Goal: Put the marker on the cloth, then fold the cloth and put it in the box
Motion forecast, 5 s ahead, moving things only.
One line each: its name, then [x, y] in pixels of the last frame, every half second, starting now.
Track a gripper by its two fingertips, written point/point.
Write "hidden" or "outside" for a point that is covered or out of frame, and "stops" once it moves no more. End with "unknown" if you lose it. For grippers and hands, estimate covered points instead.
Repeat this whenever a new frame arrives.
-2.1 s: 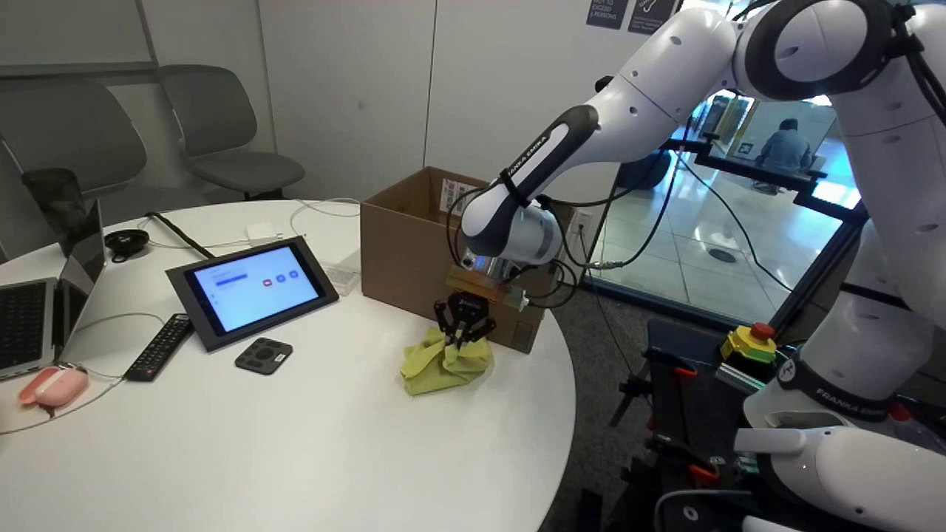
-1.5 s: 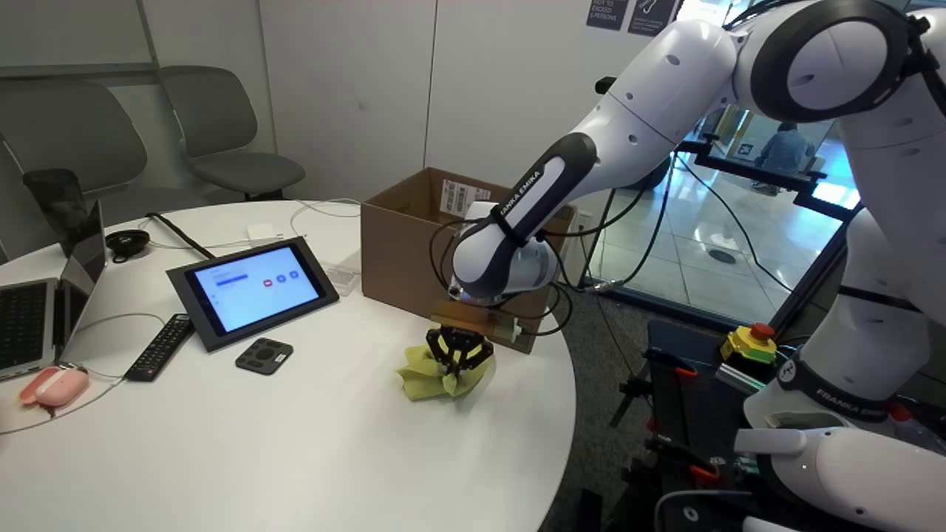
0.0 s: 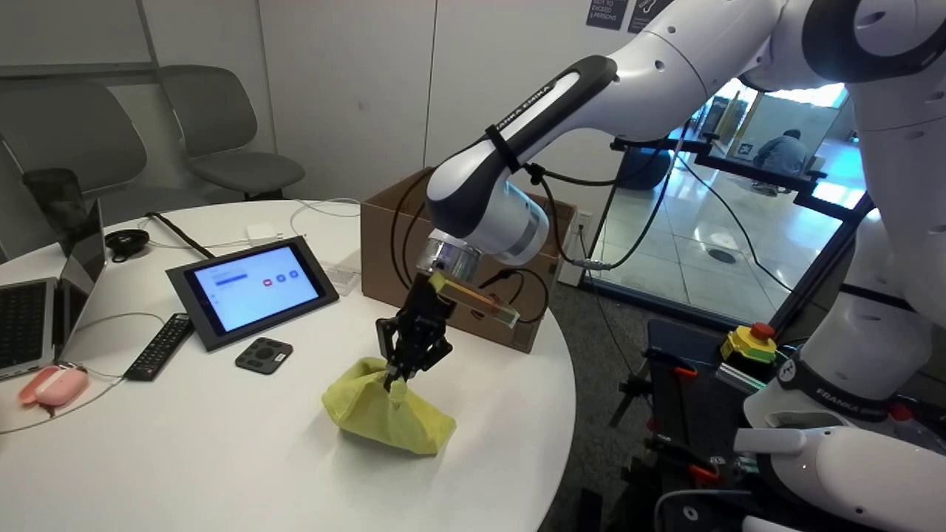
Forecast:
yellow-green cloth: [387, 408] [396, 413] [402, 428] [405, 440] stops
gripper: [394, 392]/[392, 391] [421, 382]/[419, 381] [442, 409]/[437, 408] [471, 403]/[442, 406] [474, 380]/[426, 383] [461, 413]/[405, 416] [454, 447]/[398, 451] [454, 458]/[401, 459] [461, 459]/[412, 458] [462, 461]/[413, 460] [458, 468]/[414, 465]

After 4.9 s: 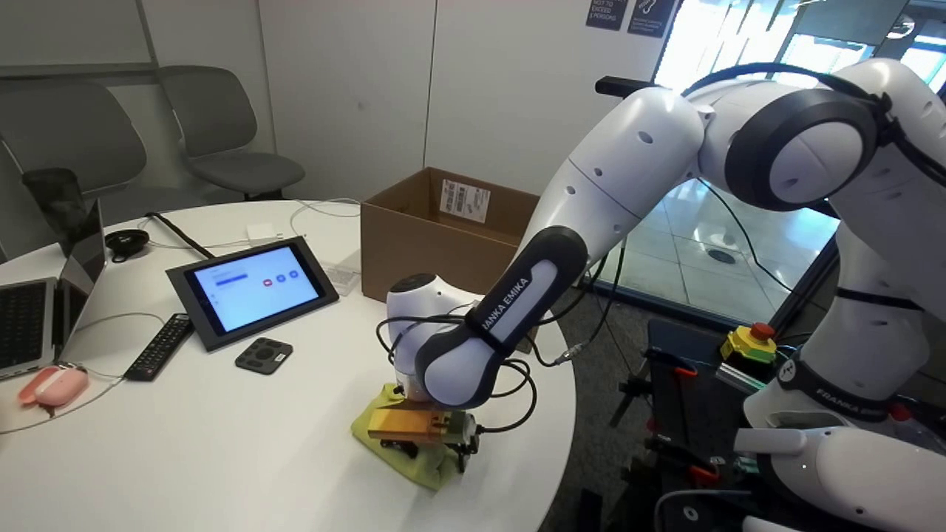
yellow-green cloth: [408, 436] [408, 430] [416, 403] [418, 363] [419, 312] [423, 260] [437, 201] [463, 178] [485, 194] [493, 223] hidden
gripper: [461, 466]/[413, 463] [443, 467]/[420, 464] [436, 436]/[436, 436] [438, 380]/[434, 380] [428, 335]/[426, 335] [433, 278]/[431, 278] [445, 213]/[443, 212] [471, 180]/[468, 179] [493, 186]/[491, 185] [492, 218]/[488, 216] [501, 220]/[479, 209]

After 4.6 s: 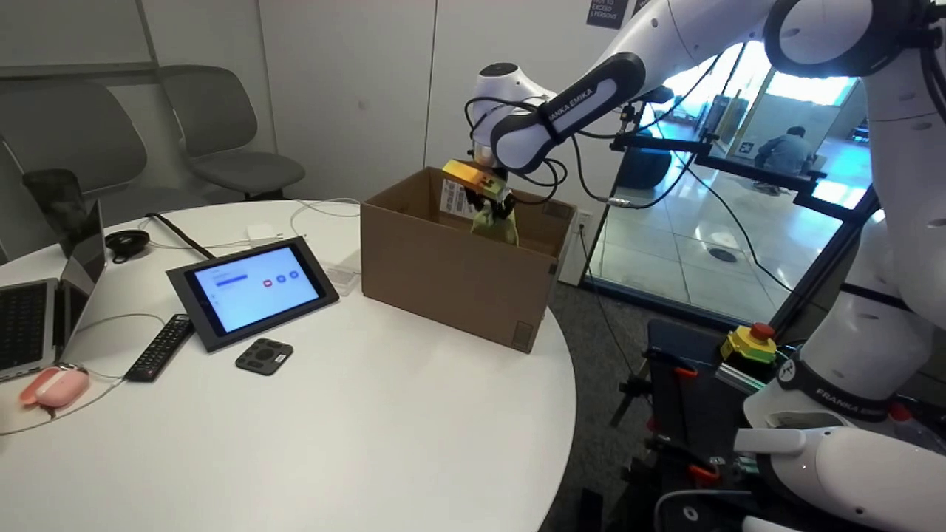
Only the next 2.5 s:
gripper: [492, 223]/[484, 219] [503, 217]/[478, 205] [504, 194]/[473, 178] [501, 161]/[458, 145] [537, 131]/[477, 117] [648, 104]/[591, 100]

